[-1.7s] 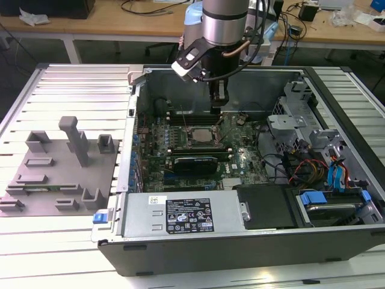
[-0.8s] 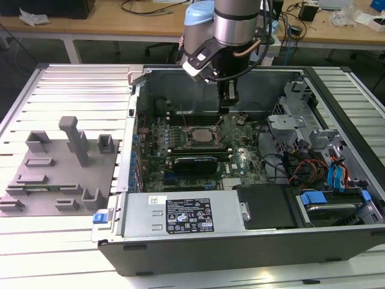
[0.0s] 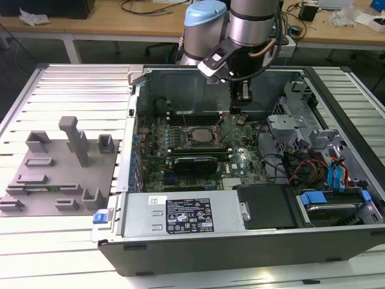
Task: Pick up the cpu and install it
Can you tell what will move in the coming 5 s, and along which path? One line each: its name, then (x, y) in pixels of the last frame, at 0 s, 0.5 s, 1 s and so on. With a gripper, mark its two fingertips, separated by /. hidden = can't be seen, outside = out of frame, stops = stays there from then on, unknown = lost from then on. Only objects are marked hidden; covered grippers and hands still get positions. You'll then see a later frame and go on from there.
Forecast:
metal CPU socket retention plate: (219, 126) (219, 126) (219, 126) (219, 126) (219, 126) (219, 126) (219, 126) (219, 126) (215, 128) (210, 131) (206, 133)
gripper: (234, 113)/(234, 113) (240, 113)/(240, 113) (243, 113)/(242, 113) (241, 116)/(241, 116) (239, 119)/(239, 119) (238, 121)/(238, 120) (238, 122)/(238, 122) (236, 122)/(236, 122) (234, 122)/(234, 122) (228, 122)/(228, 122) (219, 122)/(219, 122)

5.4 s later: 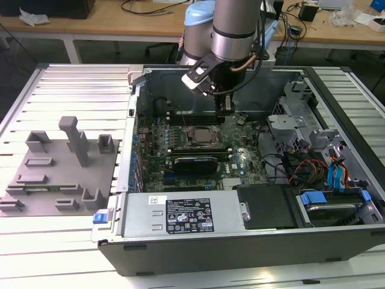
gripper: (219, 122)/(219, 122) (218, 122)/(218, 122) (217, 123)/(217, 123) (209, 126)/(209, 126) stops

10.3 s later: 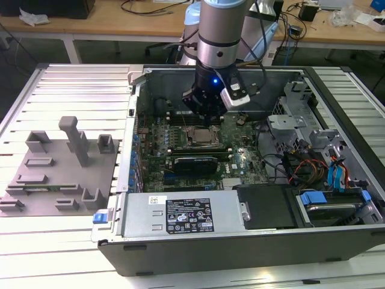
gripper: (206, 126)/(206, 126) (206, 126)/(206, 126) (205, 128)/(205, 128) (203, 131)/(203, 131) (199, 132)/(199, 132) (198, 132)/(198, 132) (195, 134)/(194, 134) (192, 135)/(192, 135) stops

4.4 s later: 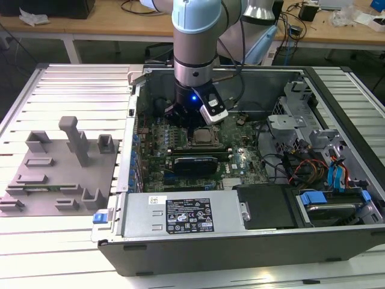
gripper: (191, 137)/(190, 137) (191, 137)/(190, 137) (191, 137)/(190, 137) (191, 137)/(190, 137) (191, 136)/(190, 136) (191, 133)/(191, 133) (192, 131)/(191, 131) (199, 131)/(198, 131) (205, 131)/(205, 131) (206, 129)/(206, 129) (206, 125)/(206, 125)

